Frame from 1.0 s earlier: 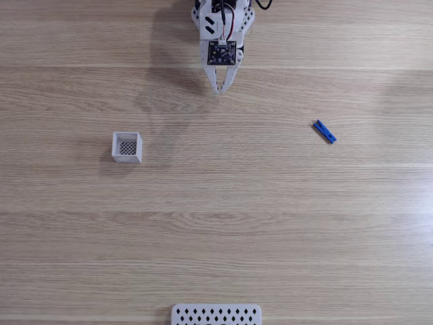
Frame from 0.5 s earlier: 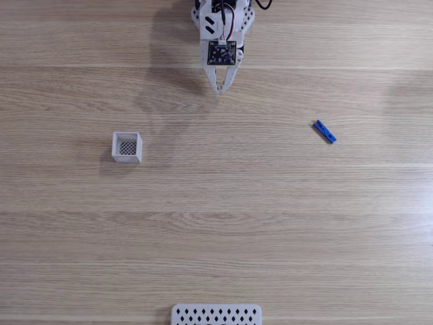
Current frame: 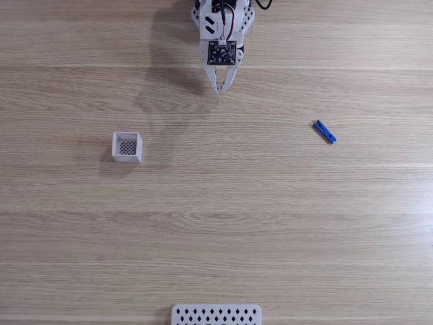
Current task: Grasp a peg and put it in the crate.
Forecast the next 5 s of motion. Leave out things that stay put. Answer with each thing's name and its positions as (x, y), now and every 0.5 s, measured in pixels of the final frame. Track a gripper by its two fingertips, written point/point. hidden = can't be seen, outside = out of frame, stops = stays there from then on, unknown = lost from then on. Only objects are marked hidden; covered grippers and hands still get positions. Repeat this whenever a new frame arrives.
blue clothes peg: (325, 132) (325, 132) (325, 132) (325, 132) (325, 132) (325, 132) (325, 132) (325, 132) (324, 132) (320, 134) (282, 151)
gripper: (219, 90)/(220, 90) (219, 90)/(220, 90) (219, 90)/(220, 90) (219, 90)/(219, 90) (238, 88)/(238, 88) (315, 105)/(315, 104) (332, 114)/(342, 108) (318, 131)/(333, 124) (316, 137)/(331, 130) (317, 135)/(322, 132) (300, 144)/(303, 143)

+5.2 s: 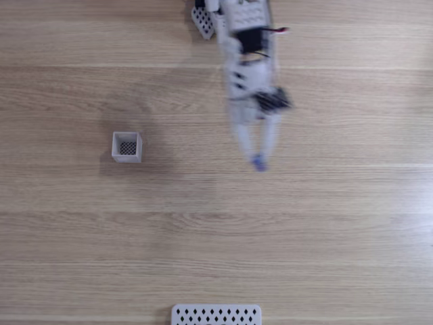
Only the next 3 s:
blue clothes peg: (258, 162) (125, 128) (123, 130) (117, 141) (121, 143) (125, 143) (125, 143)
gripper: (248, 162)/(252, 161) (123, 129)/(127, 131) (122, 131)/(125, 133) (112, 141)/(116, 143) (116, 144)/(120, 146) (116, 145)/(127, 151) (120, 139)/(120, 139)

